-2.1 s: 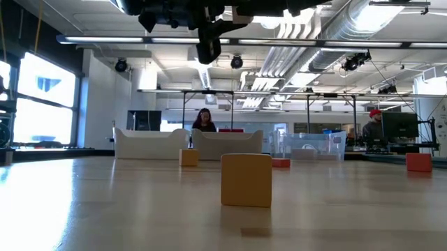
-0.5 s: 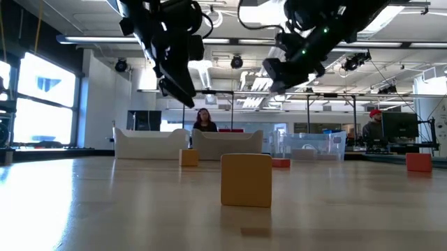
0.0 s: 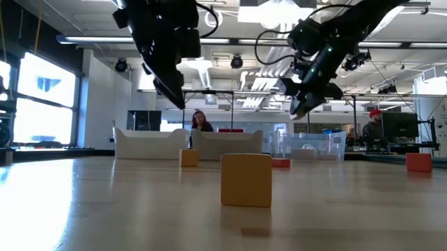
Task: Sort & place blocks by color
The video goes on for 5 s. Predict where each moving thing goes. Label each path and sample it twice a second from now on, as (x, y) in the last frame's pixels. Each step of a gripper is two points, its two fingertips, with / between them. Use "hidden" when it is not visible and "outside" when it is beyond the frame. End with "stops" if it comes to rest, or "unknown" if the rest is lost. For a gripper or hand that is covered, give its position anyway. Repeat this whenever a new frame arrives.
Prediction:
natural wood rectangular block: (296, 117) (316, 126) (323, 148) stops
robot's left gripper: (184, 107)/(181, 97) (163, 114)/(159, 110) (156, 113)/(149, 108) (148, 114)/(139, 109) (137, 111)/(129, 105) (133, 92)/(126, 82) (133, 83)/(126, 72) stops
robot's right gripper: (291, 114)/(298, 114) (310, 126)/(317, 127) (309, 126)/(321, 126) (299, 122)/(312, 124) (280, 99)/(291, 105) (254, 44)/(261, 59) outside/(255, 10) outside/(237, 8) (244, 26)/(244, 49) (252, 64)/(252, 86) (246, 115)/(245, 128)

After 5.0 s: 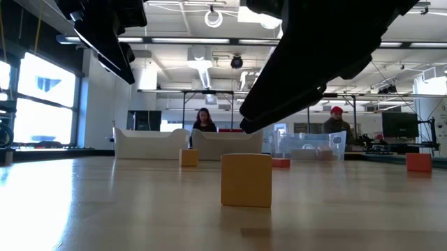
yellow cube: (247, 180) (247, 180) (247, 180) (244, 177) (232, 164) (221, 151) (204, 128) (191, 98) (187, 77) (186, 60) (180, 47)
robot's left gripper: (134, 83)/(127, 71) (136, 83)/(130, 73) (136, 84)/(130, 73) (136, 84)/(131, 73) (137, 83)/(131, 72) (138, 83)/(131, 73) (142, 80)/(134, 71) (161, 74)/(162, 62) (169, 73)/(176, 57) (175, 64)/(180, 45) (181, 57)/(186, 37)
robot's right gripper: (246, 115)/(245, 128) (244, 106)/(244, 124) (246, 105)/(245, 120) (253, 148)/(250, 154) (245, 180)/(245, 179) (228, 174)/(231, 175) (196, 123)/(202, 126) (190, 97)/(194, 98) (182, 72)/(187, 70) (183, 62)/(189, 60) (177, 49)/(183, 48)

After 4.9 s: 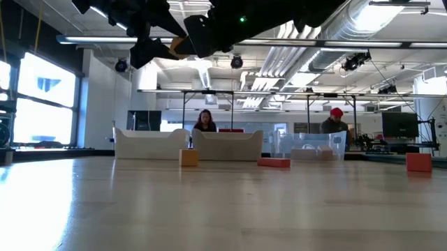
yellow cube: (181, 48) (179, 43) (179, 45) (174, 58) (161, 82) (152, 107) (152, 121) (151, 124) (151, 128) hidden hidden
robot's left gripper: (181, 57)/(186, 38) (182, 58)/(187, 39) (184, 52)/(186, 43) (181, 58)/(183, 51) (161, 86)/(164, 84) (152, 113)/(156, 112) (154, 123)/(158, 122) (152, 127)/(157, 126) (151, 127)/(159, 126) (154, 121)/(164, 119) (156, 106)/(164, 102)
robot's right gripper: (178, 50)/(183, 49) (176, 44)/(182, 42) (176, 48)/(182, 45) (179, 54)/(191, 49) (196, 73)/(210, 68) (198, 94)/(212, 94) (207, 110)/(222, 110) (221, 119)/(235, 119) (229, 106)/(243, 107) (239, 113)/(252, 115) (244, 120)/(258, 123)

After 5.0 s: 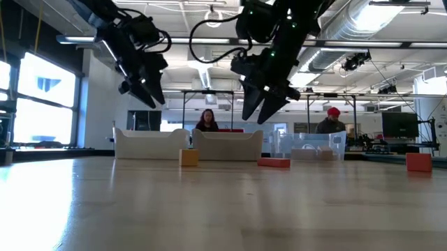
flat red block: (274, 162) (274, 162) (274, 162) (273, 162) (267, 162) (239, 139) (229, 126) hidden hidden hidden hidden
robot's left gripper: (156, 106)/(164, 102) (158, 93)/(163, 87) (157, 91)/(158, 84) (157, 90)/(158, 83) (157, 91)/(158, 84) (157, 91)/(158, 83) (157, 91)/(158, 84) (157, 91)/(159, 83) (157, 88)/(157, 79) (157, 86)/(156, 78) (176, 93)/(175, 89)
robot's right gripper: (244, 120)/(258, 123) (260, 133)/(274, 136) (266, 155)/(280, 155) (273, 166)/(282, 166) (268, 164)/(274, 164) (234, 140)/(239, 142) (224, 124)/(229, 126) (238, 131)/(243, 131) (235, 131)/(246, 131) (229, 105)/(241, 108) (222, 90)/(234, 95)

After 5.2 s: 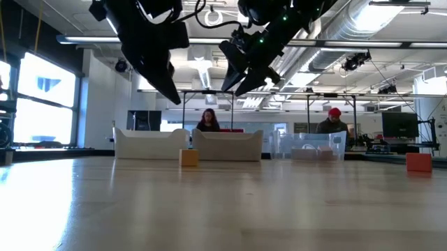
yellow cube: (189, 158) (189, 158) (189, 158) (190, 158) (188, 154) (182, 129) (171, 112) (161, 124) (160, 132) hidden hidden
robot's left gripper: (180, 102)/(178, 100) (187, 127)/(187, 128) (190, 148)/(192, 151) (191, 154)/(192, 155) (189, 153)/(189, 154) (184, 128)/(184, 127) (169, 104)/(172, 104) (158, 125)/(162, 125) (157, 130)/(163, 129) (161, 124)/(170, 120) (171, 85)/(178, 77)
robot's right gripper: (223, 91)/(235, 95) (223, 91)/(235, 95) (223, 91)/(235, 96) (222, 90)/(233, 95) (237, 101)/(249, 105) (274, 112)/(286, 115) (347, 109)/(356, 117) outside outside outside outside

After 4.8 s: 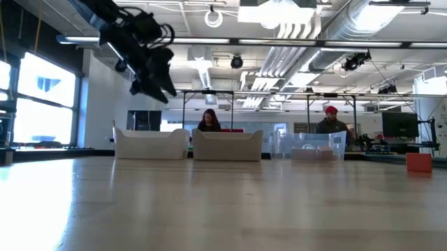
small natural wood block: hidden hidden hidden hidden (358, 142) (333, 132) (314, 119) (306, 126) (301, 147) (285, 156) (281, 157)
robot's left gripper: (168, 102)/(175, 95) (174, 72)/(180, 62) (171, 75)/(175, 65) (164, 79)/(167, 69) (153, 82)/(151, 70) (140, 80)/(131, 67) (126, 71)/(107, 55) (107, 61)/(78, 40) (97, 57)/(63, 34) (108, 62)/(78, 45) (108, 62)/(78, 45)
robot's right gripper: outside outside outside outside (380, 155)/(377, 150) (328, 136)/(329, 131) (311, 116)/(315, 113) (294, 120)/(299, 119) (297, 125)/(307, 123) (321, 127)/(332, 123) (353, 120)/(360, 115)

